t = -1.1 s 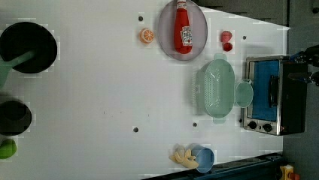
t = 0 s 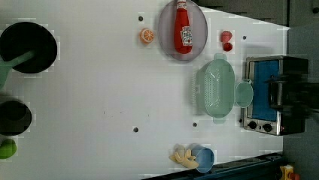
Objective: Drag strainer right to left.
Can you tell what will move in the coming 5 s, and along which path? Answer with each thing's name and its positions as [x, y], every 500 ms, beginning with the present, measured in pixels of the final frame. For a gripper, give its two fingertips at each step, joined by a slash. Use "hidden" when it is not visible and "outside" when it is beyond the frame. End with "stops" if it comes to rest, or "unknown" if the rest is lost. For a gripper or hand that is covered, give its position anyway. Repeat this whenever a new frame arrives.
green oval strainer: [216, 89] [216, 89] [216, 89] [213, 91] [203, 92] [186, 92] [170, 94] [155, 98] [140, 100] [128, 102] [117, 107]
black robot gripper: [265, 82]/[271, 106] [211, 97]/[217, 118] [205, 87]/[207, 110] [202, 86]/[203, 110] [191, 85]/[193, 110] [172, 85]/[175, 110] [153, 85]/[158, 112] [136, 86]/[141, 114] [120, 85]/[124, 113] [107, 88]/[111, 117] [102, 94]/[109, 122]

